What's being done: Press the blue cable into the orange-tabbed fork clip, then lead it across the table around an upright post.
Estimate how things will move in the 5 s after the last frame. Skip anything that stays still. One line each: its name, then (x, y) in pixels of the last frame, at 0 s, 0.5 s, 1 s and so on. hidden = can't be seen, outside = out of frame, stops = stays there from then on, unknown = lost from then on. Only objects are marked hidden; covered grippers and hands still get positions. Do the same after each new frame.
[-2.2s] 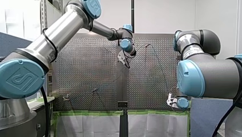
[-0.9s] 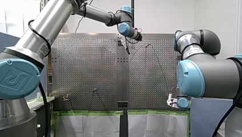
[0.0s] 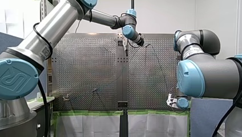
robot's left gripper: (142, 43) (141, 42) (141, 41) (141, 41) (141, 38) (136, 30) (133, 22) (128, 12) (127, 24) (126, 36) (123, 43)

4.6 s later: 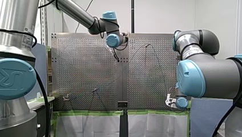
robot's left gripper: (125, 37) (123, 44) (119, 51) (114, 66) (108, 76) (102, 85) (102, 83) stops

